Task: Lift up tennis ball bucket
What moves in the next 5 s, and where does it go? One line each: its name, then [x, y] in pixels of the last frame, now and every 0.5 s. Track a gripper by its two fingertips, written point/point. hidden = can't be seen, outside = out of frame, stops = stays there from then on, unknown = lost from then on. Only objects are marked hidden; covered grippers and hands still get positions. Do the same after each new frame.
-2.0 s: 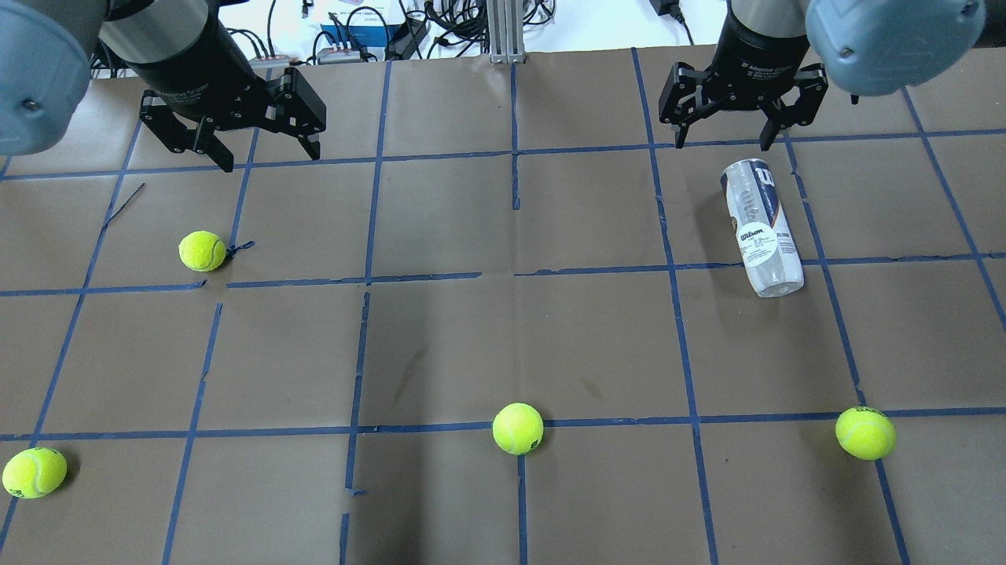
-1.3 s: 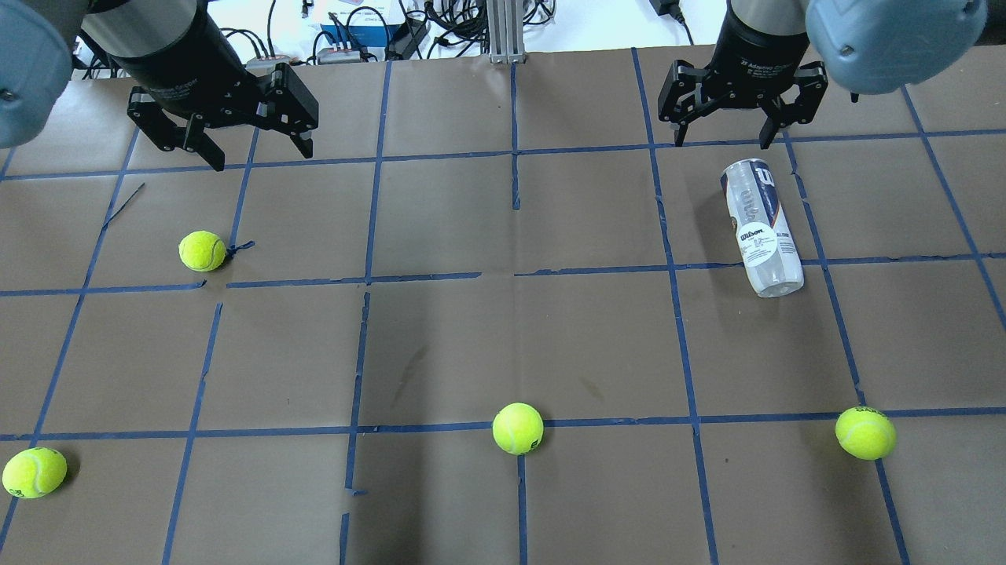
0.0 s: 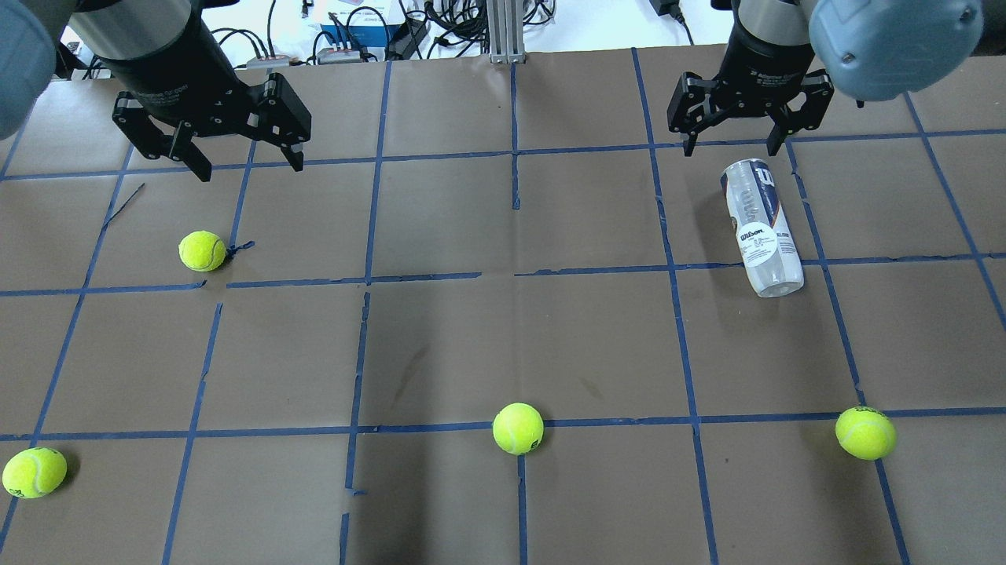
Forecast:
white tennis ball can: [762, 228] [762, 228] [762, 228] [761, 228] [751, 210] [687, 187] [561, 155] [518, 170] [512, 182] stops
robot's right gripper: [707, 162]/[781, 158] [741, 195]/[803, 188] [731, 215]/[785, 206] [733, 221]/[777, 212] [732, 205]/[771, 197] [632, 168]/[666, 144] [523, 174]/[537, 135] [505, 187]/[504, 148] [510, 201]/[505, 151] [508, 188]/[508, 136] [522, 143]/[541, 88]

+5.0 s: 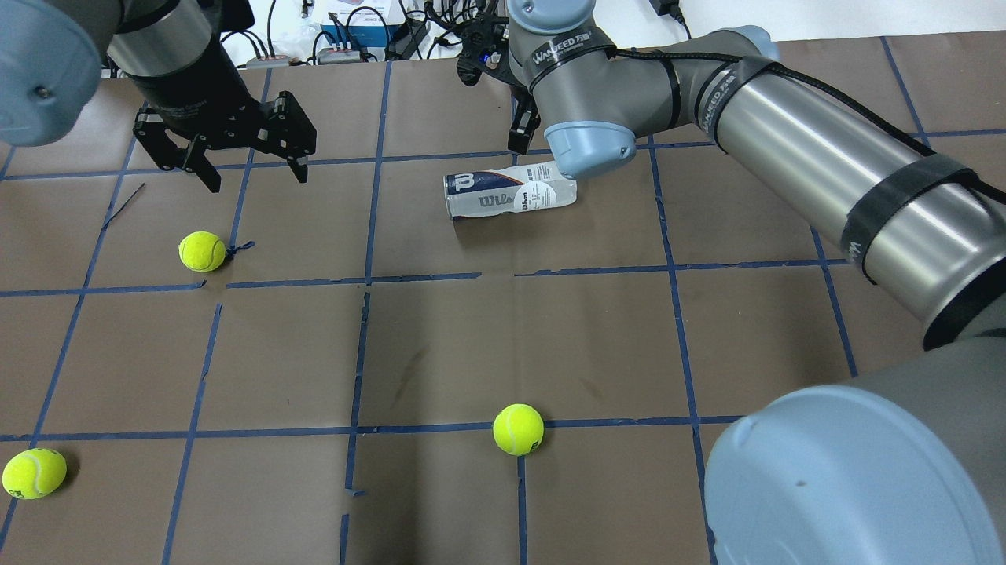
white tennis ball can: [509, 188] [509, 183] [509, 182] [509, 182] [509, 182] [516, 178] [518, 162] [516, 140] [470, 114] [424, 122] [420, 138]
robot's left gripper: [220, 184]/[299, 175] [280, 159]/[347, 146] [350, 164]/[404, 148] [406, 175]/[451, 153] [440, 189]/[478, 165] [458, 188]/[488, 165] [475, 148]/[480, 144] [476, 112]/[477, 111] [449, 71]/[451, 69] [419, 90]/[421, 90] [429, 118]/[432, 119]
robot's right gripper: [522, 143]/[541, 88] [567, 95]/[606, 42] [666, 84]/[722, 45] [701, 97]/[762, 64] [690, 109]/[750, 80] [690, 110]/[751, 82] [692, 121]/[754, 95] [700, 133]/[772, 120] [710, 135]/[790, 130] [696, 136]/[776, 135] [669, 142]/[748, 140]

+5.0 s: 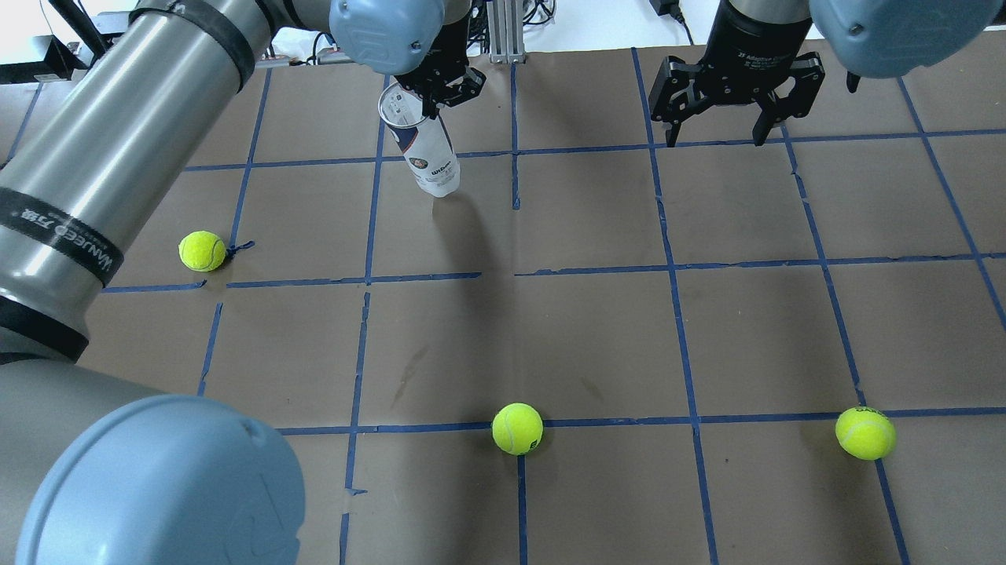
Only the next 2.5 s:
white tennis ball can: [420, 138] [429, 159] stops
robot's left gripper: [429, 118]/[432, 119] [428, 124]/[435, 127] [395, 85]/[453, 105] [312, 76]/[388, 92] [268, 138]/[345, 146] [260, 147]/[339, 145]

